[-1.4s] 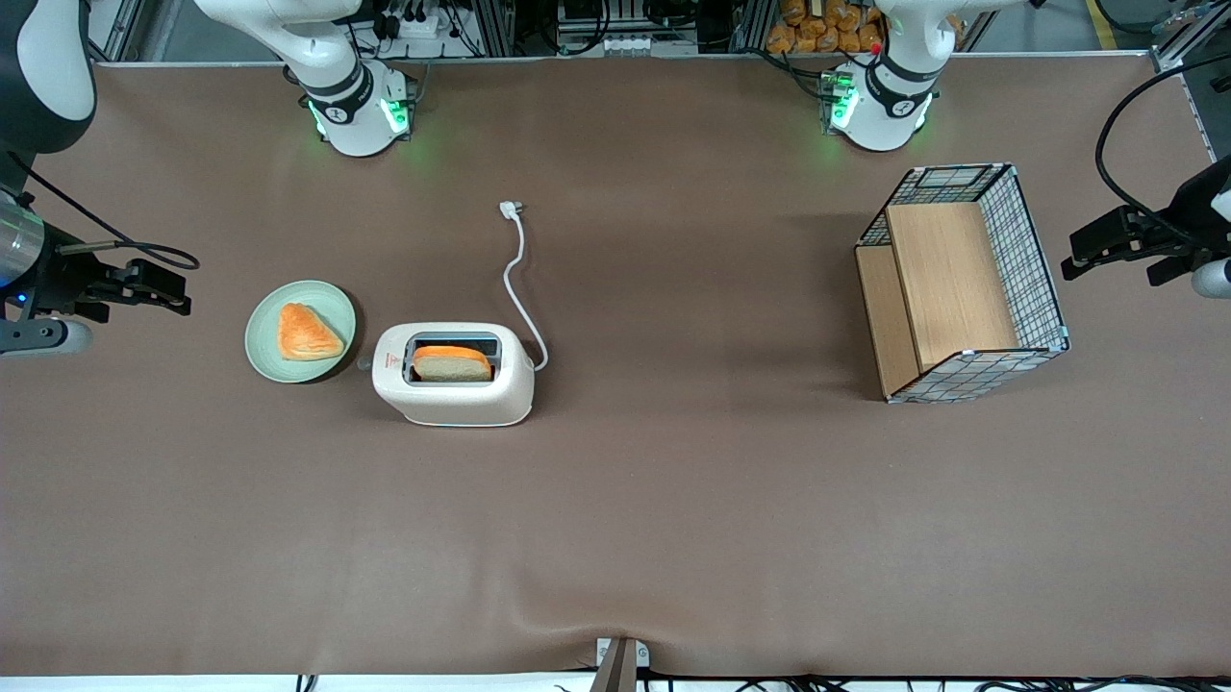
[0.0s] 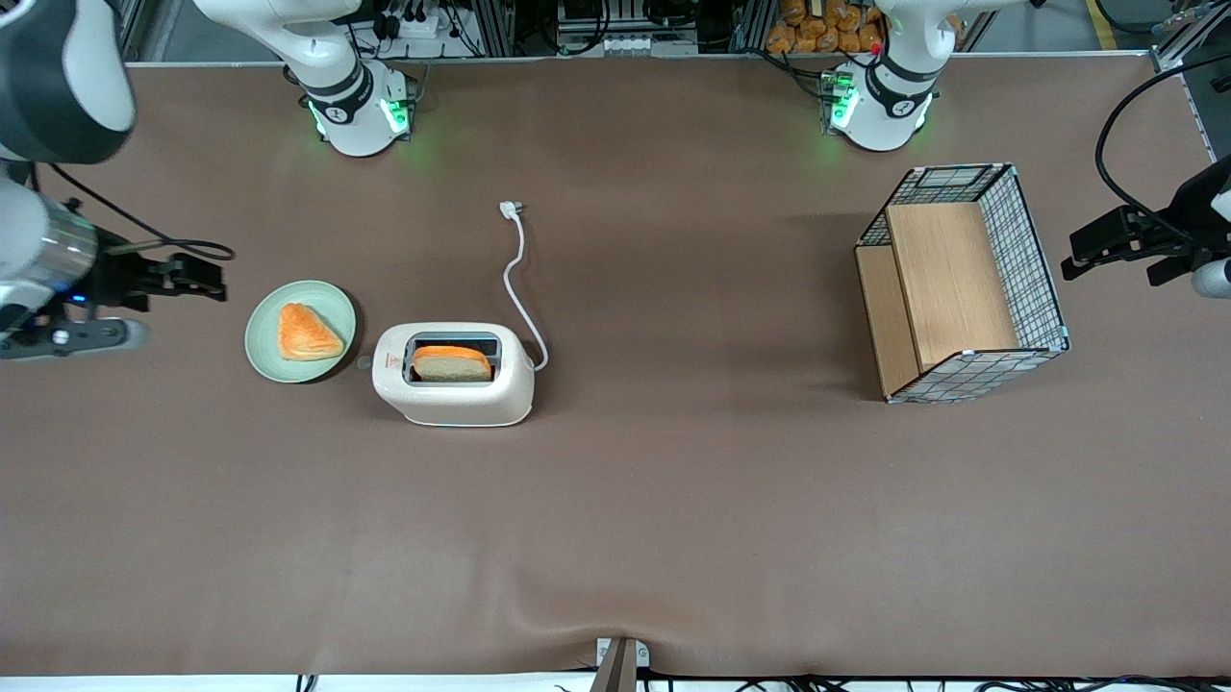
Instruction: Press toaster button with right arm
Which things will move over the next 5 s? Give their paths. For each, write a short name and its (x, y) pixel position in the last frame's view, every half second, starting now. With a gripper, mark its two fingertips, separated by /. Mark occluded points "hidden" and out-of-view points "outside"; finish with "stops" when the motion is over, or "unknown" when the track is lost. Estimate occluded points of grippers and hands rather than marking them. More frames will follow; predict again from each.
gripper: (156, 304)/(226, 294) (221, 308)/(281, 296) (255, 314)/(309, 304) (275, 322)/(320, 314) (323, 335)/(327, 334) (344, 352)/(344, 352) (361, 358)/(361, 358) (366, 361)/(366, 361) (372, 366)/(372, 366) stops

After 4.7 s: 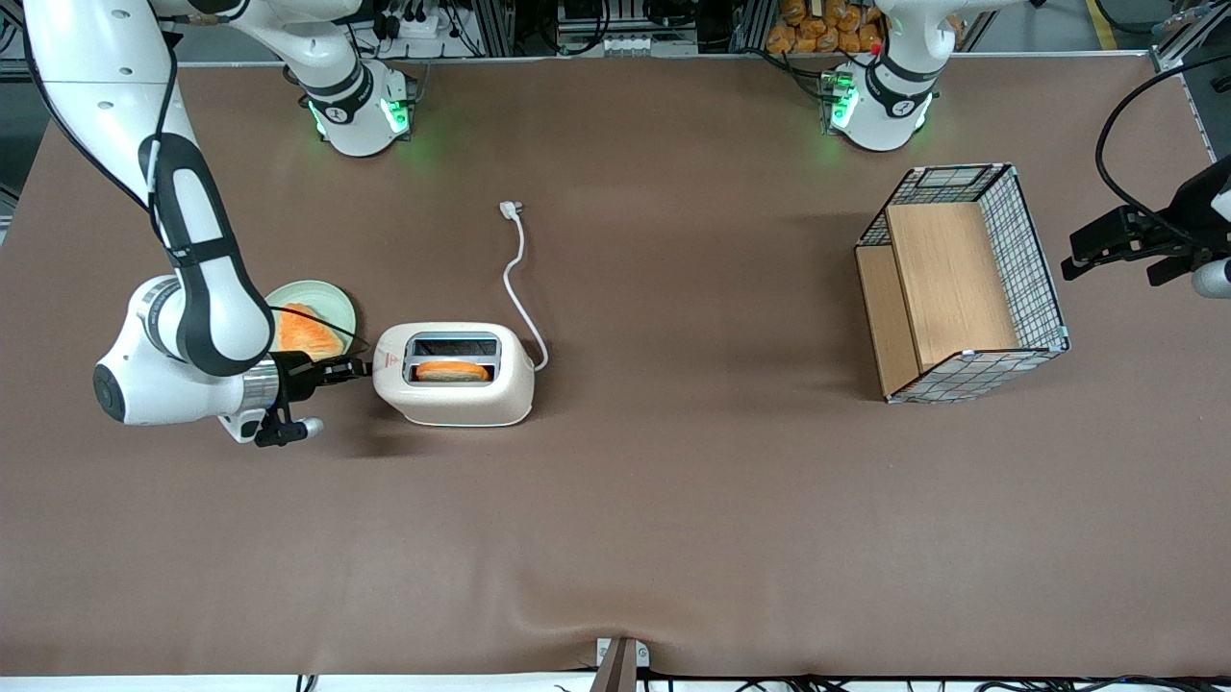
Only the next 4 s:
gripper: (375, 368)/(375, 368) (375, 369)/(375, 368) (375, 369)/(375, 369) (349, 384)/(364, 378) (266, 385)/(313, 365) (200, 362)/(258, 343) (161, 339)/(226, 323) (116, 306)/(188, 292) (74, 259)/(152, 250)

